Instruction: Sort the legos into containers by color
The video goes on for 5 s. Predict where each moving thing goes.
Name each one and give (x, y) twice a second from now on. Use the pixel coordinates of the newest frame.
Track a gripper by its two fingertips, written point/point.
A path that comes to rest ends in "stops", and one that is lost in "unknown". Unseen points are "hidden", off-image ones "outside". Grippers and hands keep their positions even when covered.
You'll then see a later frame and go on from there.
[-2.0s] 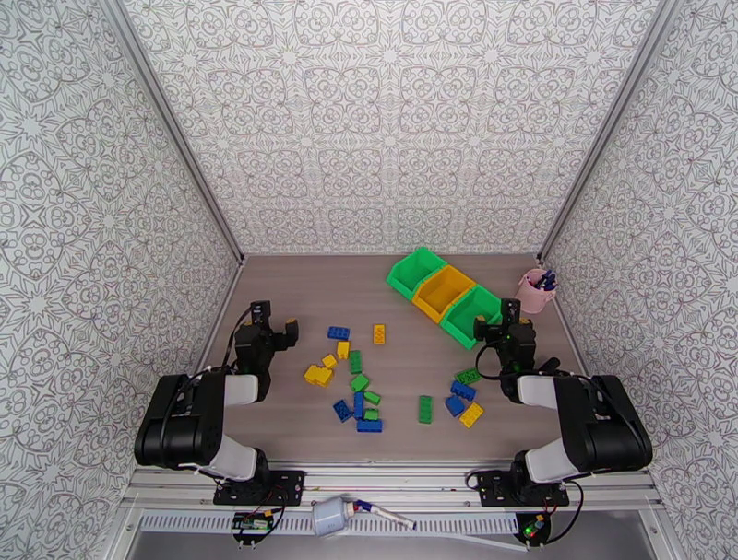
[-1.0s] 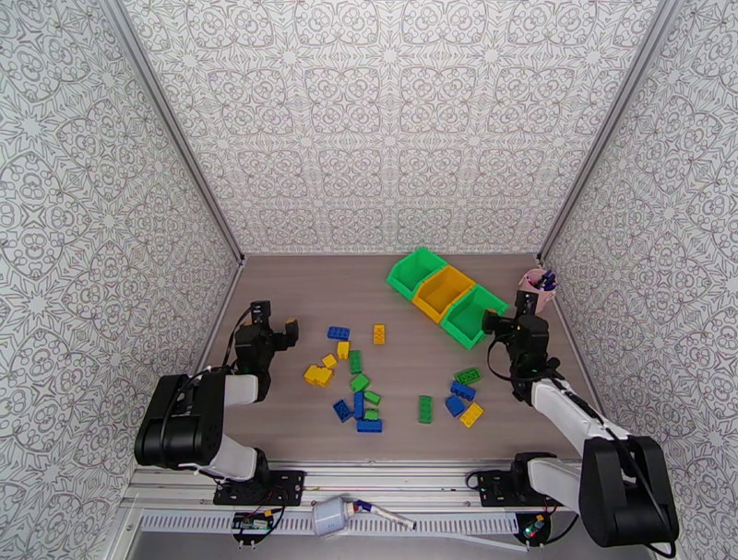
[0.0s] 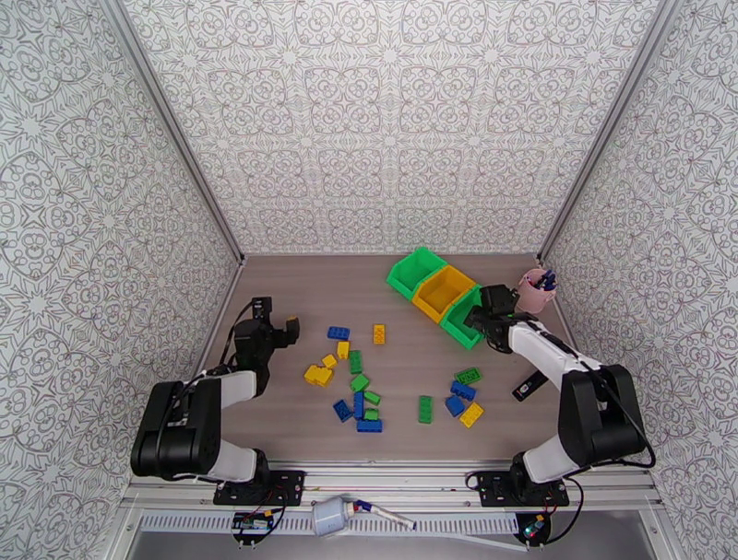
linked green and yellow bins: (445, 295) (445, 295) (445, 295) (426, 294) (407, 293) (392, 292) stops
left gripper: (248, 320)/(293, 319) (283, 297)/(327, 311) (316, 306)/(348, 331) (313, 311)/(347, 334) (311, 315)/(345, 338) (310, 319)/(345, 341) (315, 326)/(350, 340) (320, 332)/(355, 339) (327, 341)/(357, 343) (333, 346)/(352, 347) (332, 336)/(350, 337)
right gripper: (470, 321)/(496, 313) (472, 327)/(494, 319) (475, 331)/(490, 324) (464, 319)/(477, 315) (452, 308)/(465, 306) (441, 300)/(455, 299) (435, 306)/(456, 302) (428, 312)/(458, 306) (424, 317)/(459, 308) (422, 321)/(455, 312) (416, 327)/(447, 314)

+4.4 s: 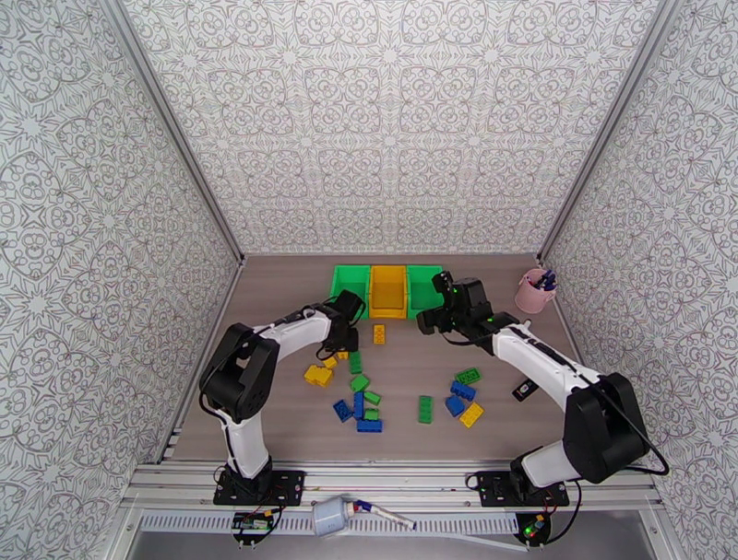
tall yellow lego brick: (344, 349) (342, 339) (350, 308) (357, 290) hidden (357, 290) stops
left gripper: (333, 348)/(353, 349) (332, 338)/(350, 339) (341, 307)/(357, 308) (344, 289)/(364, 290) (334, 288)/(369, 287) (344, 297)/(379, 310) (367, 310)/(389, 338) (377, 318)/(393, 353) (376, 320)/(392, 354) (364, 320)/(383, 352) (346, 322)/(369, 350)
right gripper: (423, 320)/(457, 311) (417, 326)/(448, 314) (412, 326)/(443, 314) (420, 326)/(453, 316) (439, 327)/(474, 327) (459, 349)/(489, 357) (459, 361)/(486, 377) (461, 370)/(481, 385) (460, 365)/(475, 378) (439, 342)/(453, 352) (407, 312)/(421, 316)

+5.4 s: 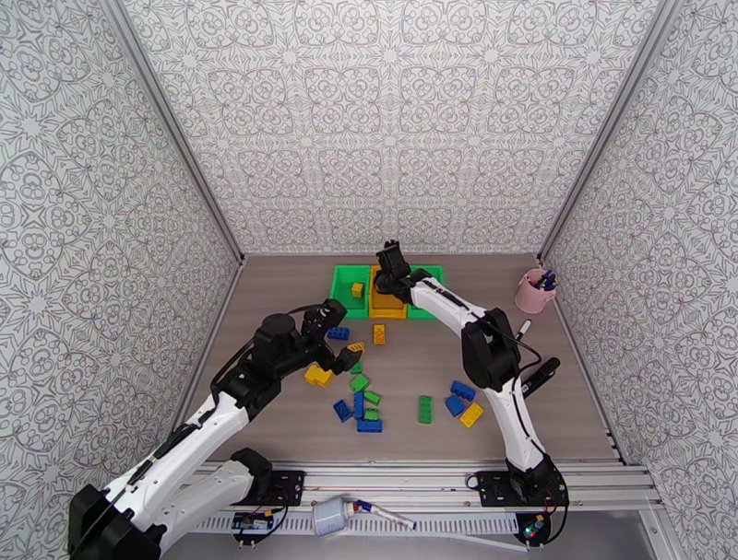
left gripper: (332, 324)/(359, 348) (323, 324)/(354, 338) (314, 324)/(349, 328) (318, 326)/(350, 327) (324, 330)/(352, 330) (325, 332)/(351, 332) (331, 317)/(358, 318) (361, 291)/(387, 294) (396, 269)/(421, 274) (403, 270)/(428, 274) (406, 272)/(430, 279)
right gripper: (381, 288)/(395, 287) (385, 302)/(407, 297) (389, 316)/(418, 306) (385, 330)/(413, 315) (382, 336)/(407, 318) (382, 336)/(407, 317) (386, 333)/(415, 315) (402, 327)/(438, 315) (422, 323)/(462, 316) (429, 324)/(470, 320) (437, 329)/(479, 325)

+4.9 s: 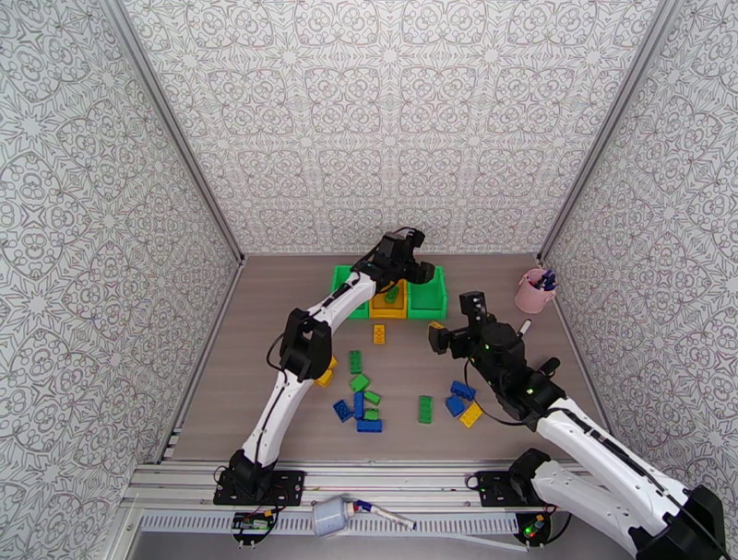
blue lego brick: (462, 391) (462, 391) (462, 391) (462, 391) hidden hidden hidden hidden (421, 301) stops
left gripper: (407, 271)/(431, 275) (400, 279)/(423, 293) (393, 287)/(415, 311) (398, 312)/(415, 342) (397, 328)/(411, 359) (393, 330)/(408, 362) (381, 326)/(401, 357) (367, 324)/(390, 351) (351, 323)/(377, 345) (352, 327)/(380, 339) (359, 332)/(387, 337)
right gripper: (436, 326)/(479, 321) (442, 342)/(482, 340) (448, 358)/(485, 359) (446, 373)/(478, 379) (443, 383)/(473, 392) (443, 375)/(469, 384) (429, 326)/(452, 329) (420, 302)/(444, 301) (415, 293)/(443, 291) (418, 304)/(449, 300) (422, 314)/(455, 308)

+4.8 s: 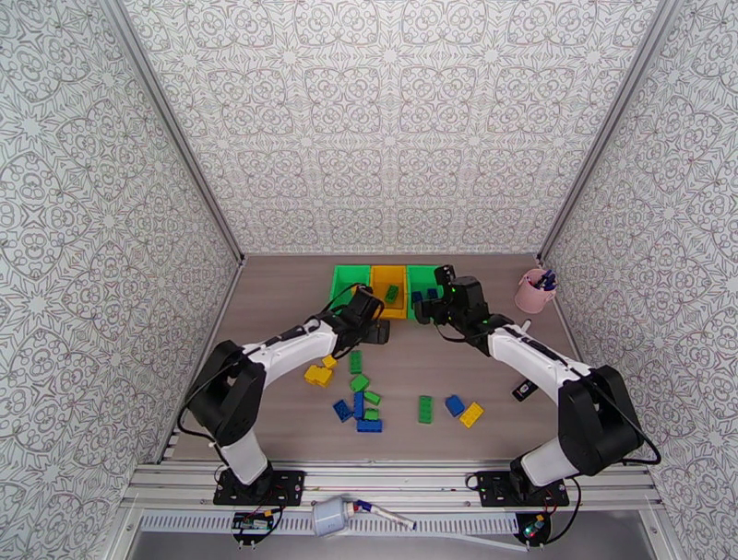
long yellow lego brick: hidden (379, 334) (379, 334) hidden hidden (356, 287) (356, 293) (356, 299) stops
left gripper: (354, 331)/(384, 336) (367, 335)/(392, 337) (371, 335)/(390, 337) (366, 332)/(383, 333) (354, 304)/(370, 305) (346, 285)/(363, 286) (335, 301)/(356, 312) (323, 317)/(349, 338) (317, 339)/(342, 358) (319, 353)/(337, 365) (321, 353)/(335, 363)
right gripper: (421, 313)/(454, 308) (423, 315)/(456, 310) (424, 316)/(458, 310) (424, 317)/(459, 311) (420, 316)/(455, 310) (417, 316)/(452, 309) (408, 322)/(441, 311) (400, 328)/(429, 313) stops

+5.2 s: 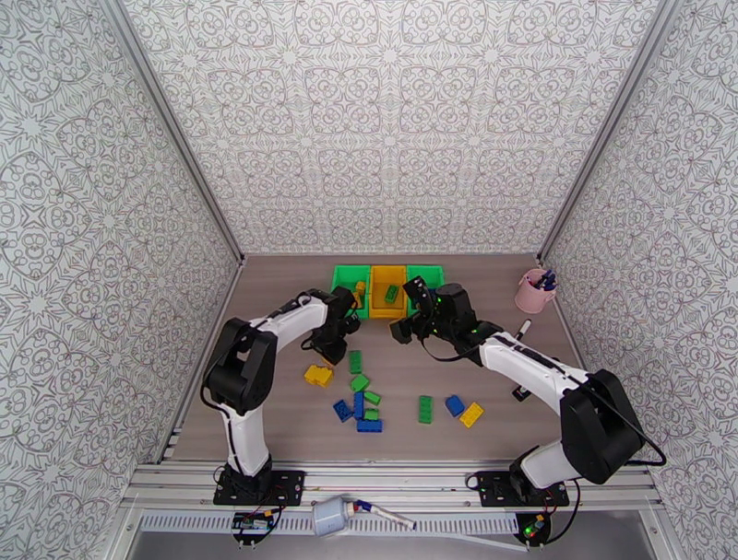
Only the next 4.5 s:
small yellow lego brick: (327, 357) hidden hidden hidden (349, 290) stops
left gripper: (321, 351)/(334, 362) (331, 318)/(346, 323) (337, 291)/(356, 293) (317, 295)/(350, 295) (269, 304)/(304, 301) (266, 305)/(302, 302) (269, 312)/(305, 308) (272, 315)/(309, 312) (289, 322)/(328, 327) (315, 325)/(349, 341)
right gripper: (397, 332)/(426, 315) (396, 329)/(425, 313) (395, 327)/(423, 311) (385, 329)/(412, 313) (357, 345)/(381, 326) (343, 362)/(366, 350) (352, 367)/(367, 357) (356, 365)/(369, 355) (366, 342)/(380, 335) (378, 310)/(392, 305)

